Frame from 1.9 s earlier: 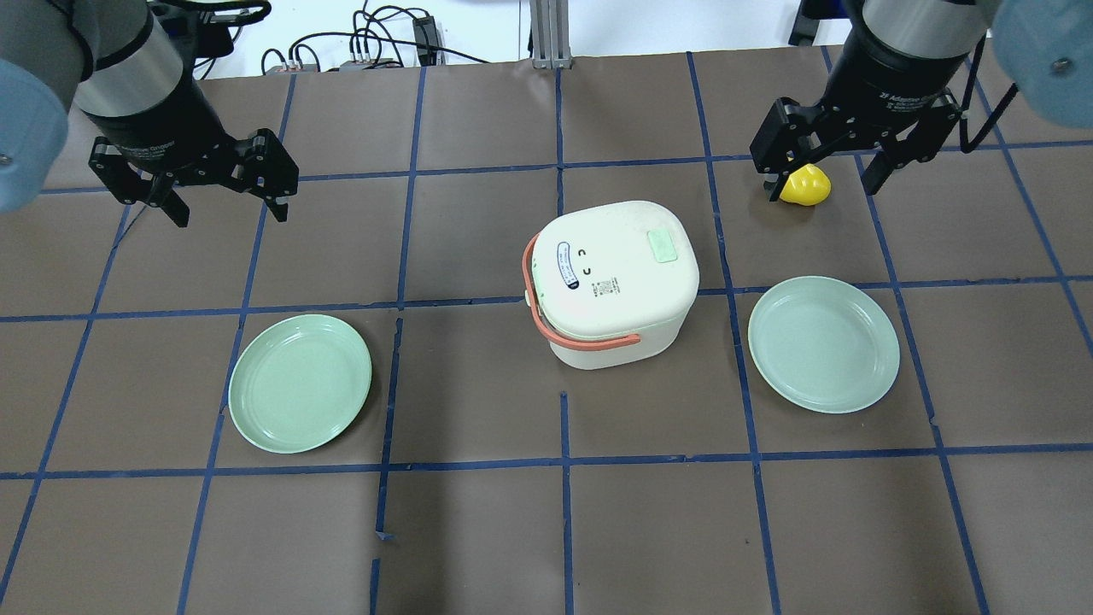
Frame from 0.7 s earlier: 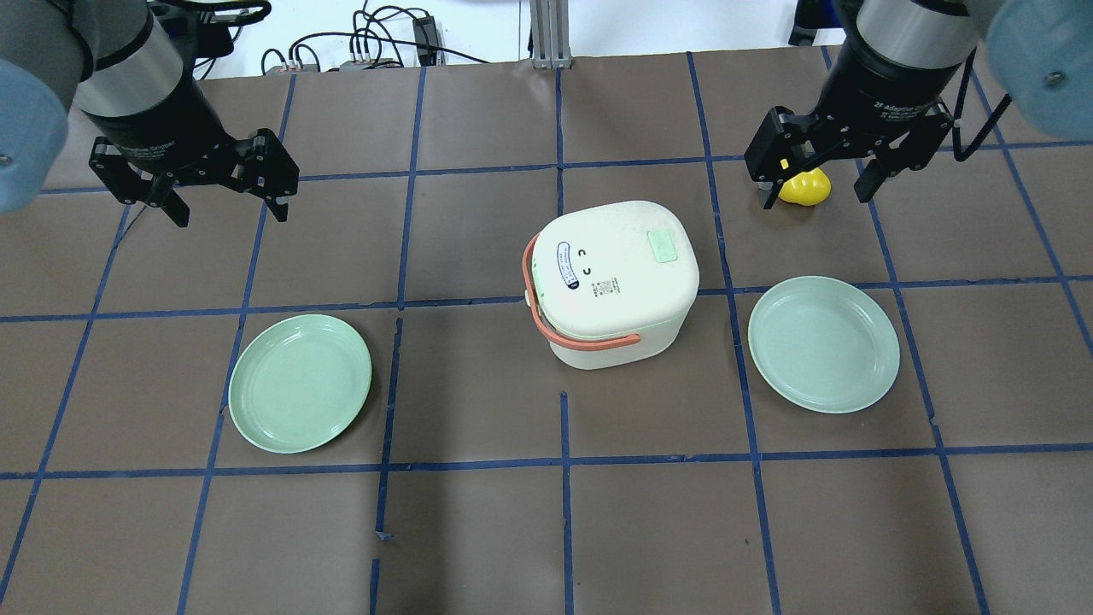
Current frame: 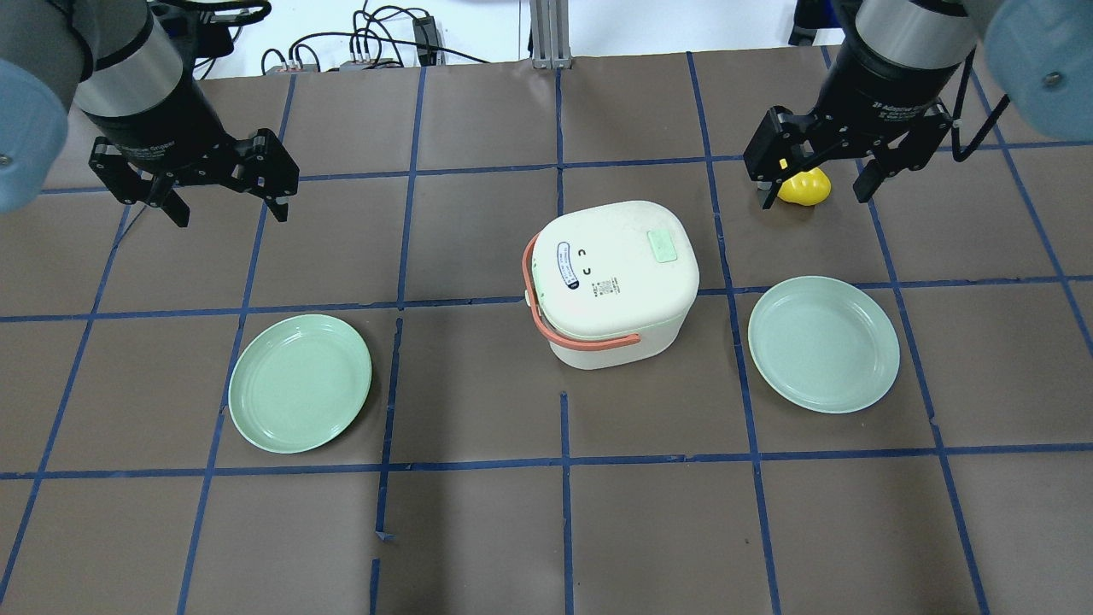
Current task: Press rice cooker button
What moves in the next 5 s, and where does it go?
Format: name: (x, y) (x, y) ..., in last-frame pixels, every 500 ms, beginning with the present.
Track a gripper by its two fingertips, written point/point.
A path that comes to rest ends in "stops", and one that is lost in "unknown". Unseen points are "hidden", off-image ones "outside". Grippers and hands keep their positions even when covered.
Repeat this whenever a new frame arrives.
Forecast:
robot's right gripper: (765, 197)/(855, 192) (723, 185)/(813, 179) (688, 185)/(775, 174) (738, 176)/(825, 164) (744, 178)/(830, 167) (743, 179)/(830, 168) (743, 179)/(830, 168) (742, 178)/(829, 168) (731, 176)/(818, 166) (676, 189)/(746, 180) (673, 201)/(685, 199)

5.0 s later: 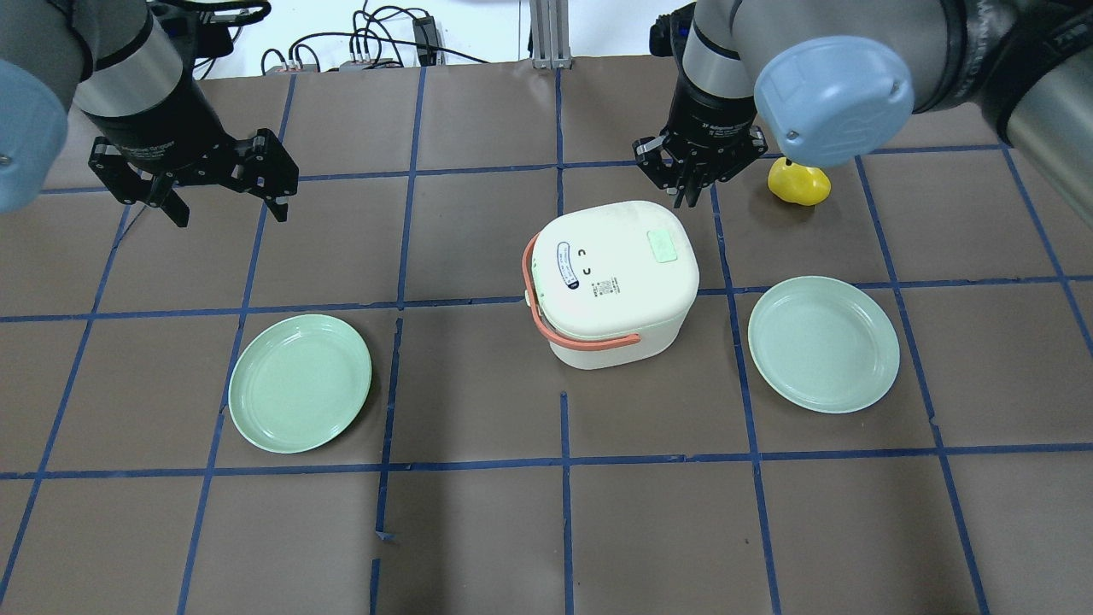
robot's right gripper: (674, 200)/(687, 199) (658, 211)/(667, 210) (658, 229)/(667, 228) (661, 227)/(670, 226) (663, 226)/(671, 226) (662, 232)/(670, 232) (663, 235)/(670, 234) (662, 237)/(667, 237) (662, 239)/(666, 239) (670, 225)/(678, 225) (695, 158)/(757, 149)

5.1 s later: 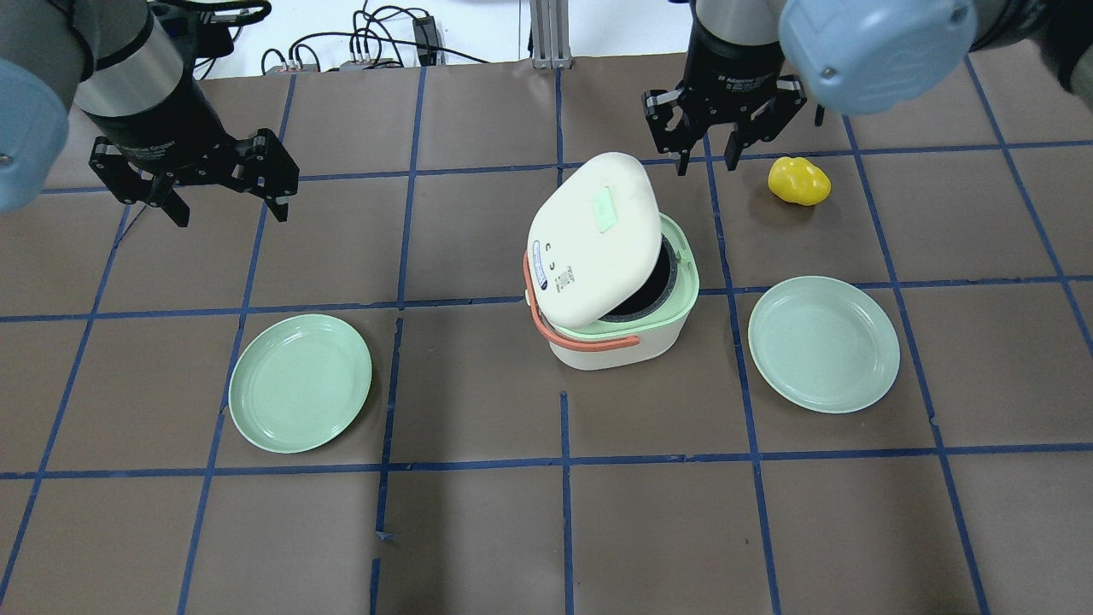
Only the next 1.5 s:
robot's right gripper: (704, 157)/(777, 143) (749, 186)/(841, 172) (731, 192)/(820, 185) (724, 194)/(813, 188)

